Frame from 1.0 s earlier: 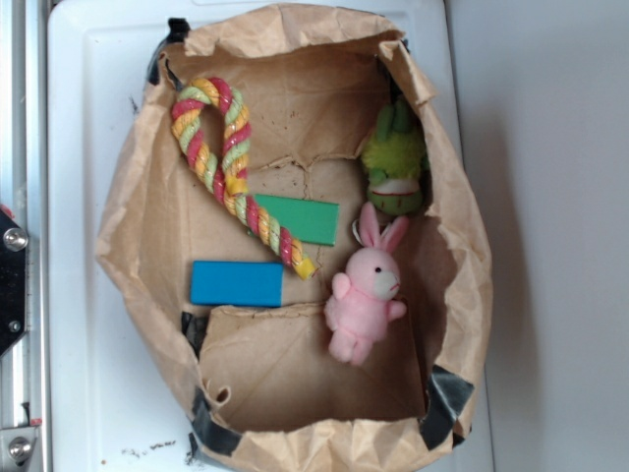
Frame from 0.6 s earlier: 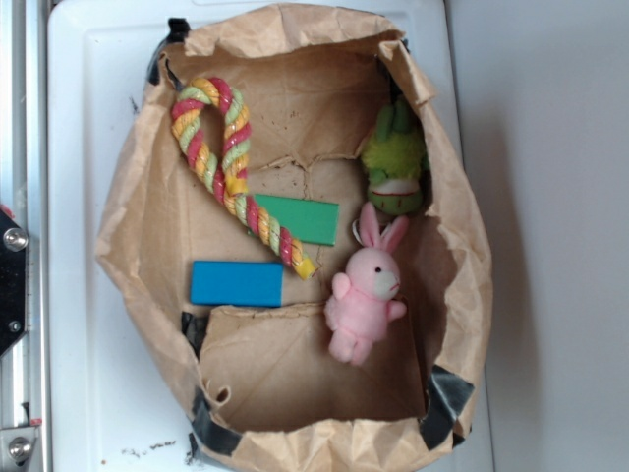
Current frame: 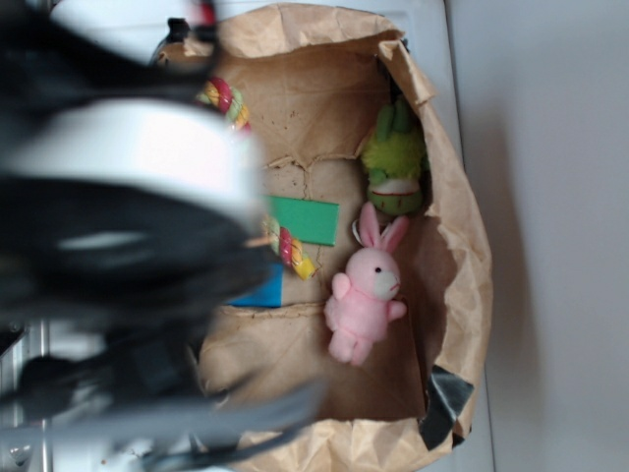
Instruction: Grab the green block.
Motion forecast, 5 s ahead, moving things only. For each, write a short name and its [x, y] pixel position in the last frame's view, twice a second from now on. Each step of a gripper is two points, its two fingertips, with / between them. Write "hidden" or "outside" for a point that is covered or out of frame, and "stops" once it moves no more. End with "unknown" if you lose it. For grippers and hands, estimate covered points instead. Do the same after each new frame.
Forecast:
black robot gripper: [123, 344]/[128, 79] [293, 327]/[294, 101] [310, 315]/[314, 113] [315, 307]/[320, 119] [313, 303]/[316, 120] [311, 299]/[312, 122] [310, 297]/[310, 123] [320, 293]/[325, 129] [346, 285]/[352, 138] [336, 283]/[340, 142] [325, 286]/[324, 150]

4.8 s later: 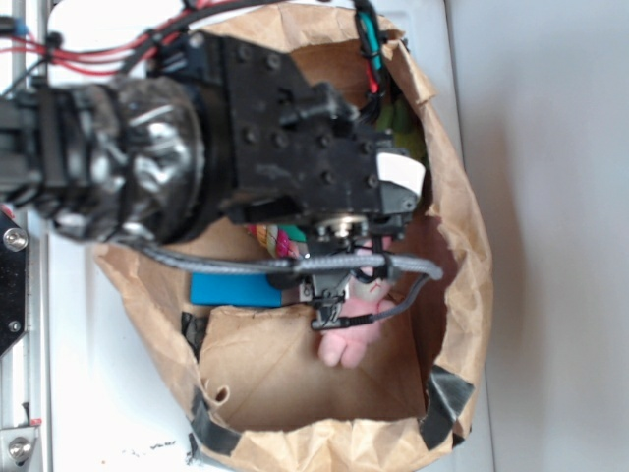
pink plush bunny: [358, 294] [365, 287] [368, 285] [370, 289] [371, 294] stops
multicolored twisted rope: [232, 165] [232, 165] [232, 165] [231, 167] [230, 170] [228, 174] [226, 175] [225, 177] [226, 179] [228, 183] [229, 189]
green block: [294, 219] [294, 219] hidden hidden hidden hidden hidden hidden hidden hidden [274, 239]
black robot gripper: [323, 287]/[324, 149] [327, 284]/[323, 152] [331, 285]/[325, 159] [324, 289]/[317, 171] [316, 293]/[309, 181] [324, 293]/[320, 184] [328, 291]/[331, 189] [326, 283]/[334, 200] [319, 275]/[330, 208] [314, 277]/[323, 199] [318, 286]/[324, 175]

